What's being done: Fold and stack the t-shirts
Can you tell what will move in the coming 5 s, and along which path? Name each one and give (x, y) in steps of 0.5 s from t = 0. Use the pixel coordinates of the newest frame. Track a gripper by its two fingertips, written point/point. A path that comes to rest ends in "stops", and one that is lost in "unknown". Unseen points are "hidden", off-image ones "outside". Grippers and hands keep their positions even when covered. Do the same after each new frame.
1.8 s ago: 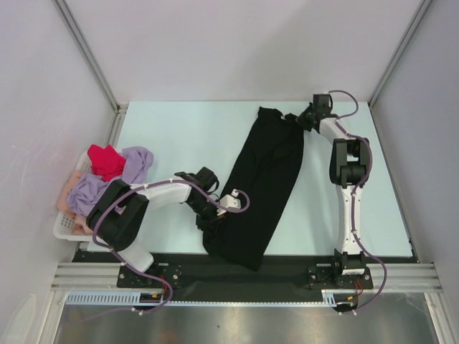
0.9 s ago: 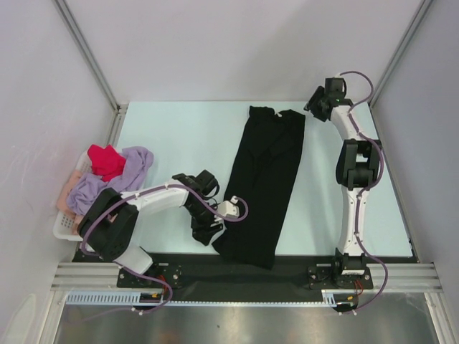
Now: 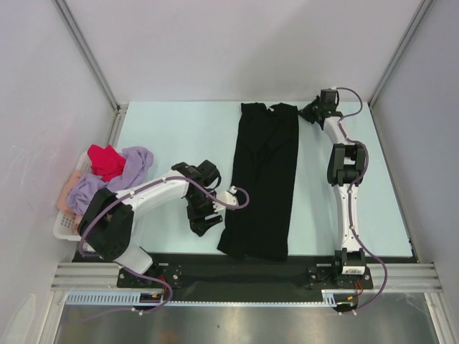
black t-shirt: (262, 183) (262, 181) (263, 181) (263, 181) (263, 182) (264, 180) (266, 161) (266, 153) stops
robot's left gripper: (200, 220)/(202, 235) (219, 218)/(219, 235) (222, 229)/(215, 246) (237, 239)/(225, 258) (226, 250)/(223, 254) (233, 249)/(233, 249) (241, 187)/(241, 187) (245, 158)/(245, 158) (239, 151)/(242, 158) (232, 145)/(237, 154) (244, 186)/(245, 192)
robot's right gripper: (298, 113)/(298, 113) (309, 111)/(317, 120) (302, 177)/(315, 185) (289, 232)/(302, 237) (287, 250)/(289, 250) (291, 248)/(291, 248) (297, 196)/(297, 196) (294, 162)/(294, 162) (303, 151)/(309, 158) (298, 155)/(309, 161) (293, 194)/(298, 196)

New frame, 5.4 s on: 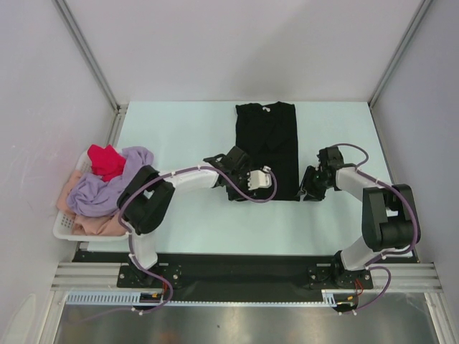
black t-shirt: (267, 152) (267, 152) (267, 153) (268, 172) (268, 170) (269, 164) (271, 161) (271, 161) (271, 161) (289, 145) (318, 132)
robot's left gripper: (241, 185)/(242, 198) (239, 187)/(237, 202) (237, 196)/(237, 196) (225, 209)/(225, 209) (231, 168)/(231, 168) (241, 137)/(241, 137) (236, 129)/(244, 137) (216, 126)/(226, 133) (217, 144)/(228, 152) (199, 140)/(211, 149) (192, 136)/(204, 145)
robot's right gripper: (296, 195)/(304, 199) (294, 193)/(301, 197) (296, 196)/(296, 196) (295, 215)/(295, 215) (304, 191)/(304, 191) (307, 153)/(307, 153) (308, 141)/(311, 146) (307, 132)/(319, 140) (300, 149)/(306, 153) (306, 135)/(306, 135) (349, 120)/(349, 120)

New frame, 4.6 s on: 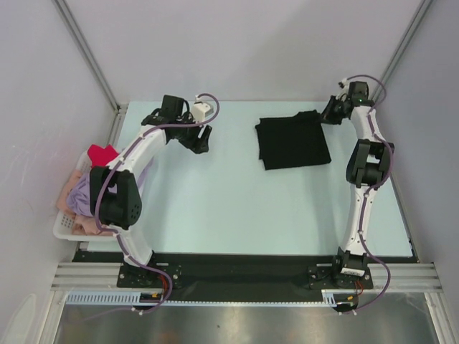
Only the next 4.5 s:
black t-shirt: (293, 141) (327, 128) (341, 120) (344, 121) stops
robot's left gripper: (196, 141)/(208, 150) (191, 137)/(203, 146) (186, 135)/(199, 144) (187, 137)/(200, 147) (178, 146)/(191, 155) (176, 145)/(190, 155) (176, 145)/(190, 155) (171, 147)/(187, 159) (154, 171)/(174, 184) (153, 179)/(175, 188)
robot's right gripper: (317, 122)/(317, 122) (356, 118)/(356, 118) (371, 107)/(371, 107) (371, 102)/(395, 99) (325, 109)/(345, 107) (315, 132)/(324, 130) (327, 137)/(327, 137) (311, 133)/(333, 132) (310, 149)/(333, 154) (310, 176)/(332, 183)

